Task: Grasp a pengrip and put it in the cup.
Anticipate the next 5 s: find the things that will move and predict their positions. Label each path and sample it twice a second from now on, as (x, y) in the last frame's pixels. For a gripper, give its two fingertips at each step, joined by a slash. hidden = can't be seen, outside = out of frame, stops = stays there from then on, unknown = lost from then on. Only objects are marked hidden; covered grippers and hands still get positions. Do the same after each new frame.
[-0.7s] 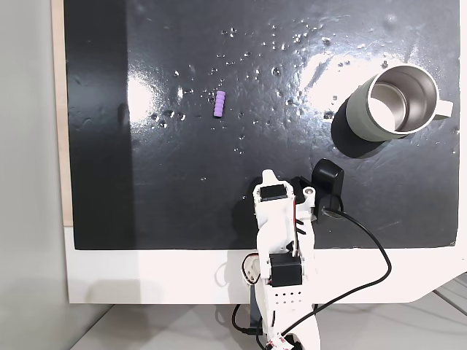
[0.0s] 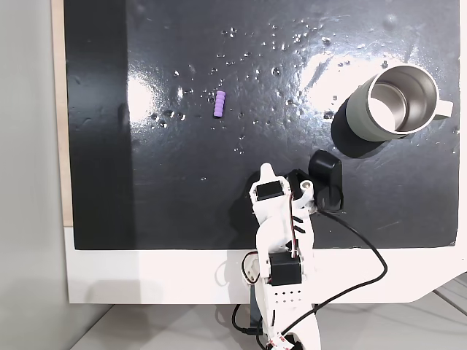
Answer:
gripper: (273, 165)/(273, 165) (264, 159)/(264, 159) (251, 131)/(251, 131) (247, 116)/(247, 116) (248, 90)/(239, 82) (235, 95)/(214, 86) (223, 107)/(214, 104) (225, 113)/(225, 113) (277, 127)/(276, 126) (361, 127)/(360, 126) (423, 104)/(423, 103)

